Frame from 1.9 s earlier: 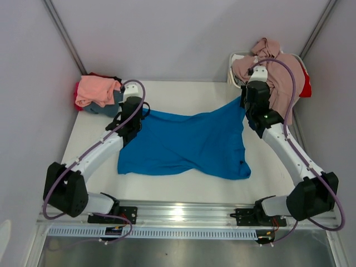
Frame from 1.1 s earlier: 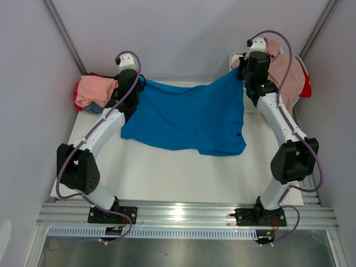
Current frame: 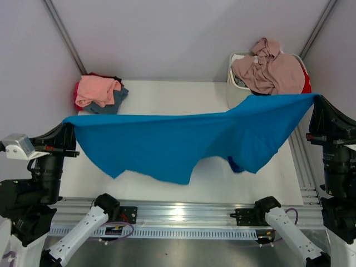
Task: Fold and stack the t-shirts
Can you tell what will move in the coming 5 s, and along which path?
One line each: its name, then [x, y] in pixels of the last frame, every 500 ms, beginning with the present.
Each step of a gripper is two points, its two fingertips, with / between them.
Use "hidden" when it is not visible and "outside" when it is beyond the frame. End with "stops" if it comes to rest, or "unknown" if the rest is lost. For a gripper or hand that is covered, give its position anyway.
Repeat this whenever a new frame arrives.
blue t-shirt: [189, 139] [187, 154] [181, 154] [177, 152] [176, 155] [175, 158] [174, 161] stops
robot's left gripper: [71, 116]/[71, 116] [102, 108]/[102, 108] [130, 109]/[130, 109] [131, 113]/[131, 113] [122, 120]/[122, 120] [113, 125]/[113, 125] [114, 124]/[114, 124] [115, 127]/[115, 127] [117, 130]/[117, 130] [114, 142]/[116, 141] [112, 140]/[117, 137]
robot's right gripper: [319, 92]/[319, 92] [273, 76]/[273, 76] [223, 94]/[223, 94] [224, 103]/[224, 103] [238, 117]/[238, 117] [244, 131]/[244, 131] [240, 141]/[240, 141] [232, 146]/[242, 148] [230, 144]/[240, 146] stops

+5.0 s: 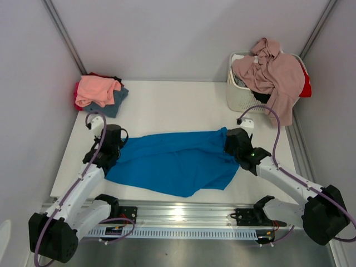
robot's left gripper: [113, 141]/[117, 138] [115, 136]/[121, 132] [115, 141]/[118, 138] [119, 148]/[122, 145] [120, 144]/[122, 142] [123, 143]/[123, 143] [119, 123]/[119, 123] [120, 122]/[120, 122] [120, 133]/[121, 131] [119, 135]/[123, 132] [122, 142]/[125, 139]

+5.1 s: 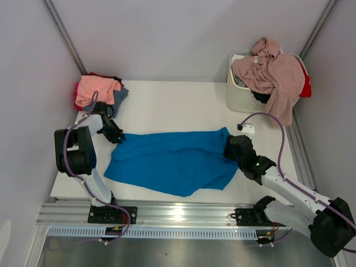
robot's left gripper: [122, 142]/[124, 140] [123, 139]/[123, 139] [118, 120]/[118, 120] [117, 126]/[118, 125] [117, 128]/[119, 127] [120, 130]/[122, 129] [122, 130]/[123, 128] [123, 129]/[124, 128] stops
robot's right gripper: [225, 148]/[235, 150] [224, 150]/[234, 151] [223, 151]/[233, 152] [223, 152]/[234, 153] [222, 153]/[232, 153] [220, 152]/[230, 153] [225, 150]/[233, 152] [227, 151]/[227, 151] [222, 151]/[232, 153] [226, 154]/[226, 154] [219, 146]/[219, 146]

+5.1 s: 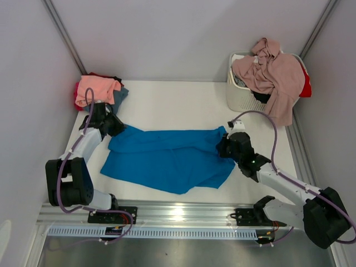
blue t-shirt: [170, 158] [170, 158] [170, 158] [170, 158] [170, 158] [170, 158] [188, 153] [194, 151] stops
robot's left gripper: [124, 129]/[127, 127] [125, 131]/[127, 129] [120, 135]/[124, 131] [118, 134]/[121, 131] [116, 133]/[117, 132] [117, 134]/[117, 134] [117, 134]/[117, 134] [130, 130]/[130, 130] [139, 144]/[139, 144] [142, 157]/[142, 157] [144, 163]/[145, 163]
robot's right gripper: [216, 146]/[216, 146] [212, 161]/[212, 160] [211, 156]/[224, 155] [219, 141]/[231, 143] [215, 135]/[225, 139] [216, 135]/[216, 135] [243, 134]/[243, 134] [229, 126]/[244, 131] [221, 140]/[237, 143] [222, 162]/[237, 165] [215, 181]/[230, 181]

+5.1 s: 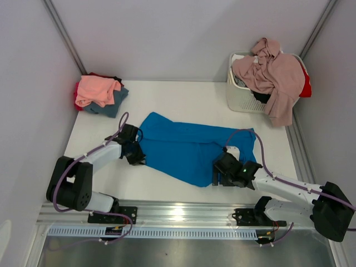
blue t-shirt: [194, 151] [194, 151] [194, 149] [194, 144] [191, 143] [191, 144] [189, 145] [187, 145] [185, 146] [184, 144] [183, 143]
robot's left gripper: [144, 163]/[145, 163] [144, 164]/[146, 163] [145, 160]/[145, 160] [139, 115]/[139, 115] [139, 120]/[139, 120] [139, 121]/[139, 121] [134, 119]/[134, 119] [129, 122]/[129, 122] [130, 125]/[130, 125] [136, 125]/[136, 125] [131, 129]/[137, 128]
robot's right gripper: [214, 181]/[230, 181] [212, 181]/[228, 181] [212, 179]/[228, 179] [211, 178]/[227, 177] [208, 179]/[223, 178] [214, 178]/[214, 178] [212, 161]/[212, 161] [232, 155]/[232, 155] [232, 148]/[232, 148] [233, 132]/[234, 133] [223, 127]/[238, 131]

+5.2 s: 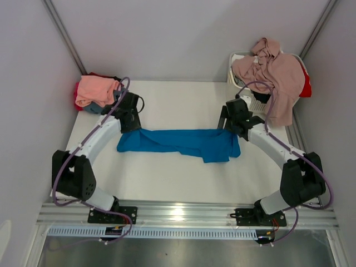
blue t-shirt: [183, 143] [183, 143] [183, 143] [182, 142] [181, 141] [179, 141] [176, 141] stops
robot's left gripper: [129, 130]/[137, 129] [134, 143]/[141, 140] [139, 151]/[146, 148] [135, 143]/[140, 140] [137, 144]/[137, 144] [124, 120]/[124, 120] [129, 132]/[130, 132] [131, 133]/[131, 132] stops
robot's right gripper: [223, 125]/[239, 129] [218, 140]/[234, 143] [214, 147]/[230, 149] [214, 148]/[230, 150] [213, 148]/[229, 149] [213, 151]/[229, 152] [213, 153]/[229, 154] [216, 161]/[231, 162] [219, 163]/[224, 163] [215, 160]/[222, 160] [214, 159]/[224, 160]

